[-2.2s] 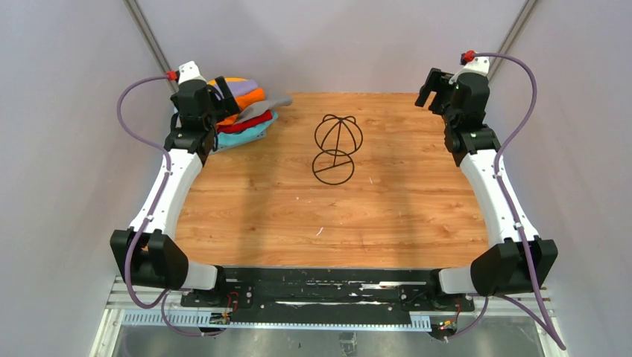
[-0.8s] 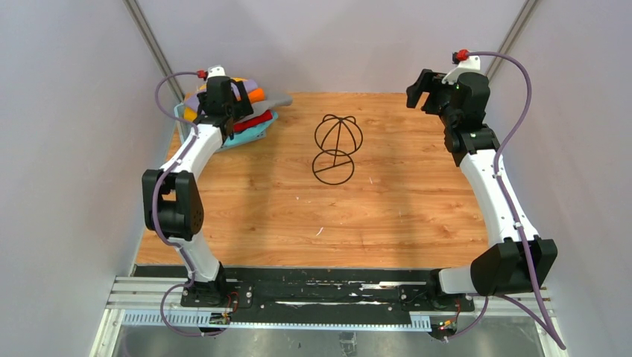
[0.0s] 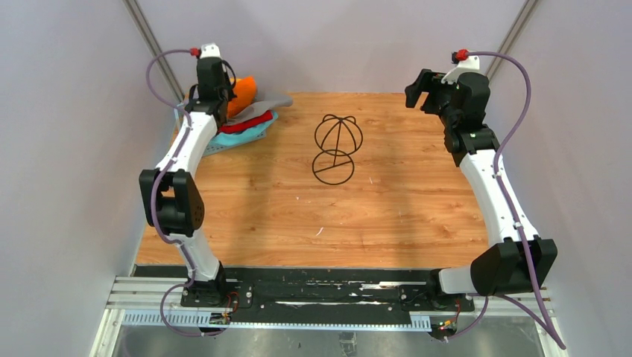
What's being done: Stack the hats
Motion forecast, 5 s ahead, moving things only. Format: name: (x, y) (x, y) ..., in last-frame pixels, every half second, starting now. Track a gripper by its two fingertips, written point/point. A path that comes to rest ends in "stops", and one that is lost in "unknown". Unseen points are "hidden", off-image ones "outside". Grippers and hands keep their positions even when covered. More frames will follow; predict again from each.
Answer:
orange bucket hat: (235, 98) (238, 70) (273, 73) (292, 81) (297, 87) (302, 90) (307, 94) (298, 92) (301, 99) (316, 106) (331, 118)
robot's left gripper: (222, 87)/(222, 87) (218, 18)/(218, 18) (264, 40)/(264, 40) (285, 57)/(285, 57) (291, 59)/(291, 59) (295, 57)/(295, 57) (299, 67)/(299, 67) (291, 60)/(291, 60) (289, 66)/(289, 66) (304, 76)/(304, 76) (318, 99)/(320, 100)
robot's right gripper: (407, 88)/(434, 91) (398, 87)/(422, 88) (350, 100)/(365, 90) (329, 105)/(342, 91) (318, 100)/(327, 90) (330, 80)/(331, 80) (334, 94)/(335, 93) (321, 100)/(321, 99) (323, 103)/(324, 103) (351, 102)/(351, 101) (370, 120)/(371, 119)

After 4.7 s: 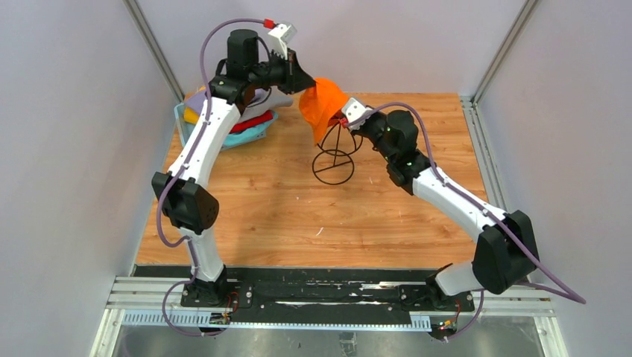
orange bucket hat: (325, 107) (335, 125) (336, 138) (337, 144) stops
robot's left gripper: (314, 82)/(314, 82) (317, 100)/(320, 101) (317, 100)/(321, 103) (315, 107)/(320, 109) (307, 105)/(313, 107) (304, 108)/(310, 110) (301, 112)/(308, 114) (294, 110)/(300, 111) (261, 103)/(272, 102) (224, 104)/(235, 100) (228, 109)/(239, 105)
robot's right gripper: (361, 105)/(362, 105) (372, 128)/(372, 128) (365, 170)/(378, 159) (348, 137)/(369, 125) (331, 134)/(350, 125) (335, 153)/(352, 145) (338, 170)/(354, 163) (339, 172)/(355, 166) (348, 132)/(374, 121) (352, 120)/(377, 110) (353, 119)/(378, 110)

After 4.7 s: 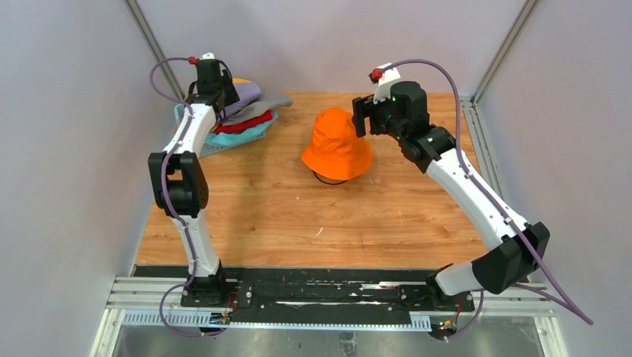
lavender bucket hat: (225, 99) (226, 98) (227, 97) (258, 76) (286, 66) (300, 66) (305, 67) (304, 71) (298, 78) (287, 93) (300, 103)
robot's left gripper: (222, 100)/(233, 95) (227, 110)/(238, 105) (229, 101)/(229, 101) (244, 43)/(244, 43) (269, 49)/(269, 49) (287, 45)/(287, 45) (287, 45)/(287, 45) (289, 49)/(289, 49) (280, 39)/(280, 39) (277, 60)/(277, 60) (280, 69)/(280, 69)
robot's right gripper: (354, 118)/(379, 109) (352, 120)/(377, 111) (347, 117)/(371, 107) (343, 109)/(366, 99) (342, 99)/(360, 87) (330, 95)/(340, 80) (331, 90)/(336, 78) (328, 80)/(328, 79) (327, 80)/(327, 79) (309, 86)/(309, 86) (314, 103)/(315, 103)

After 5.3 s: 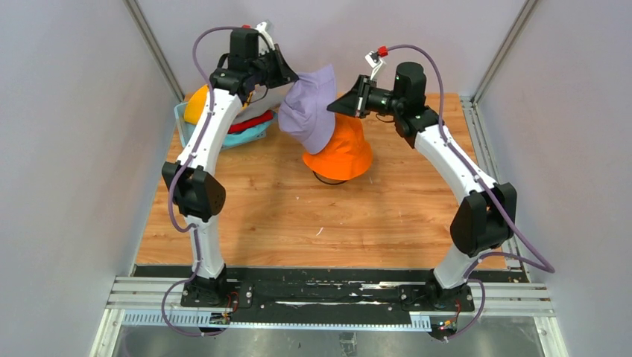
lavender bucket hat: (308, 109) (328, 119) (337, 131) (339, 137) (340, 139) stops
robot's left gripper: (296, 76)/(296, 76) (315, 85)/(315, 85) (294, 87)/(313, 85) (280, 83)/(301, 80) (282, 104)/(302, 102) (291, 121)/(310, 119) (300, 134)/(314, 129) (307, 130)/(315, 124) (308, 135)/(314, 128) (313, 134)/(313, 134) (310, 142)/(310, 142)
robot's right gripper: (328, 107)/(328, 107) (351, 120)/(351, 120) (363, 138)/(363, 138) (370, 150)/(370, 150) stops

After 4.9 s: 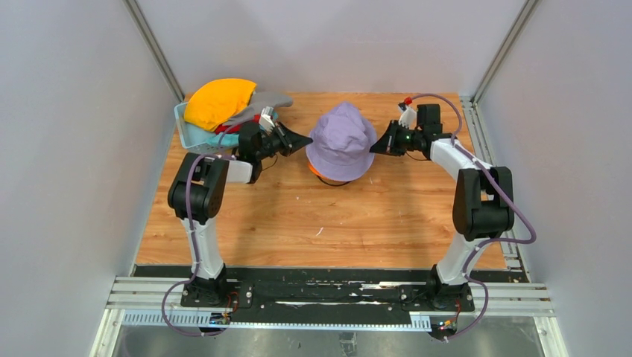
grey bucket hat: (253, 108) (253, 108) (253, 108) (253, 108) (253, 108) (253, 108) (255, 110) (257, 110) (257, 110) (253, 107) (249, 92)
robot's left gripper: (311, 139)/(311, 139) (304, 143)/(307, 140) (264, 111)/(280, 106) (233, 108)/(251, 103) (232, 112)/(248, 106) (239, 112)/(249, 108) (243, 106)/(243, 106) (226, 88)/(236, 86) (231, 103)/(250, 102) (245, 119)/(245, 119) (230, 87)/(230, 87)
robot's right gripper: (371, 150)/(371, 150) (370, 149)/(374, 151) (388, 122)/(403, 125) (377, 94)/(394, 93) (375, 98)/(392, 96) (375, 100)/(392, 98) (374, 102)/(391, 101) (372, 103)/(388, 101) stops

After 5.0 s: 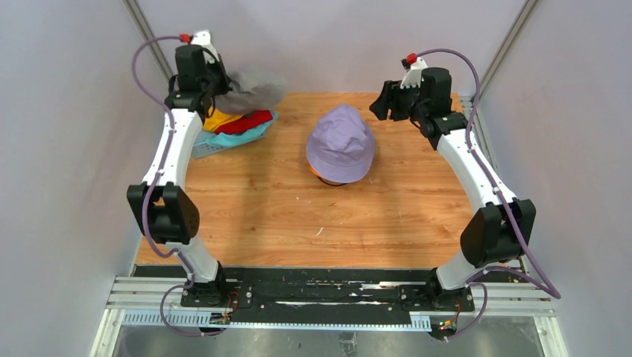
grey bucket hat: (249, 91) (272, 67) (297, 73) (311, 92) (304, 106) (294, 112) (295, 117) (314, 120) (334, 120) (344, 129) (343, 132)
robot's left gripper: (228, 79)/(228, 79) (245, 53)/(245, 53) (273, 62)/(273, 62) (289, 76)/(289, 76) (285, 87)/(285, 87) (273, 95)/(273, 95) (275, 102)/(275, 102) (296, 102)/(296, 102) (311, 96)/(317, 102) (307, 88)/(319, 99) (293, 97)/(307, 105)
robot's right gripper: (371, 107)/(386, 105) (365, 100)/(379, 97) (349, 96)/(356, 94) (337, 91)/(340, 90) (322, 94)/(322, 94) (315, 99)/(315, 99) (312, 106)/(312, 106) (336, 108)/(336, 108) (358, 112)/(359, 112) (374, 121)/(374, 121) (373, 141)/(374, 141)

